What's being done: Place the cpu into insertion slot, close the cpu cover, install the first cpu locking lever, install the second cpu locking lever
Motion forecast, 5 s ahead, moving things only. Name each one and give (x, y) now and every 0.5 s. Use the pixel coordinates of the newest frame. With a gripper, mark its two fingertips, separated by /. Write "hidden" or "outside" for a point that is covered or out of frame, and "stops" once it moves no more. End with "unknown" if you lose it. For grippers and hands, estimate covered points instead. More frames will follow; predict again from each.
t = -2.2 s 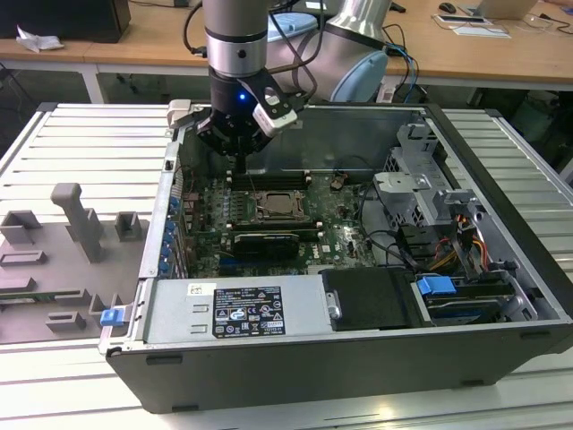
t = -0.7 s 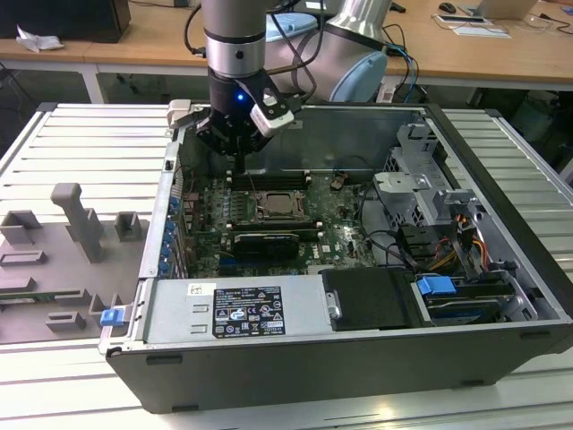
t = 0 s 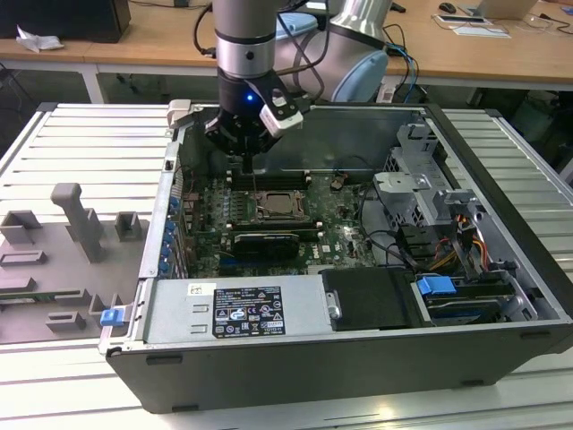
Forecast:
metal cpu locking lever: (254, 181) (267, 183) (275, 184) stops
gripper: (248, 173)/(248, 173) (253, 173)/(253, 173) (258, 173)/(258, 173) (263, 173)/(262, 173) (265, 173)/(265, 173) (266, 172)/(266, 172) (266, 174)/(266, 174) (266, 176)/(266, 176) stops

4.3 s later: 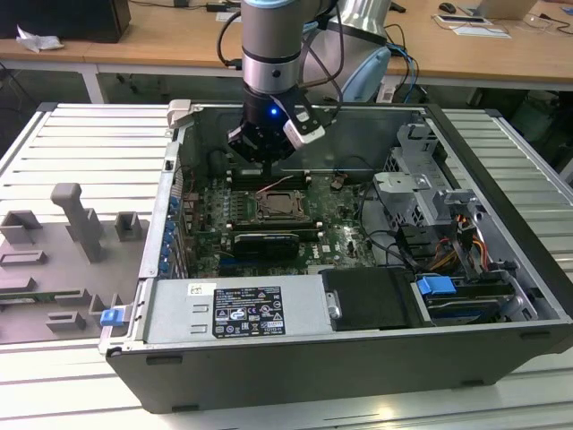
gripper: (266, 178)/(266, 178) (266, 179)/(266, 179) (268, 180)/(268, 180) (271, 180)/(271, 180) (274, 181)/(274, 181) stops

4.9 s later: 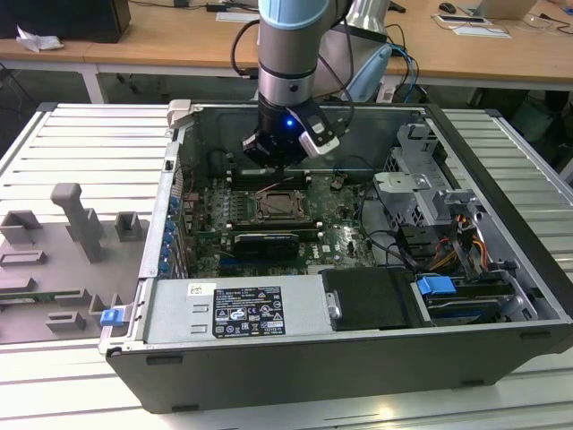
gripper: (278, 181)/(278, 181) (280, 181)/(280, 181) (282, 182)/(282, 182) (284, 182)/(284, 182) (285, 184)/(285, 184) stops

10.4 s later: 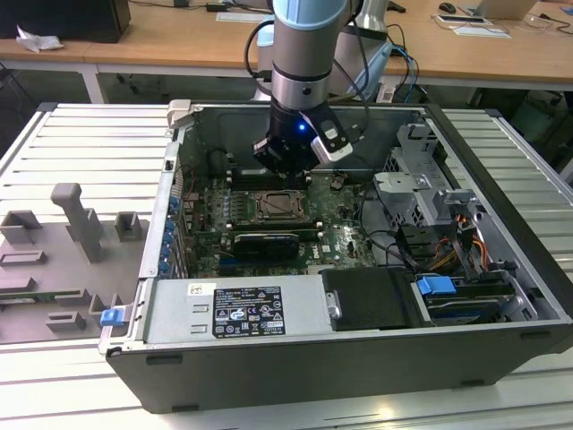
gripper: (290, 187)/(289, 187) (290, 186)/(289, 186) (290, 189)/(290, 189) (290, 189)/(290, 189) (291, 185)/(290, 185) (291, 188)/(291, 188) (292, 190)/(291, 190) (292, 194)/(292, 194) (292, 198)/(292, 198) (293, 207)/(293, 207) (285, 211)/(284, 211)

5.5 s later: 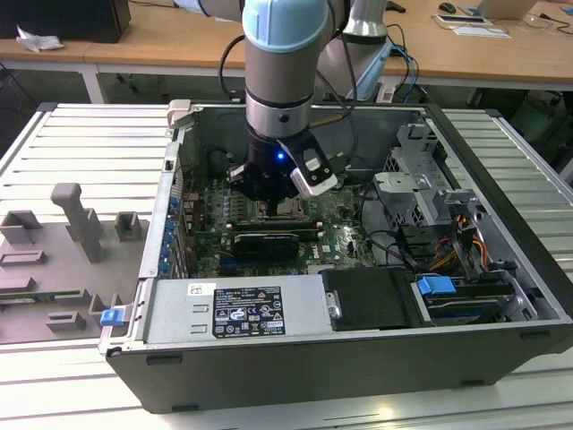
gripper: (272, 215)/(272, 215) (270, 217)/(270, 217) (266, 218)/(266, 218) (261, 220)/(260, 220) (260, 221)/(260, 221) stops

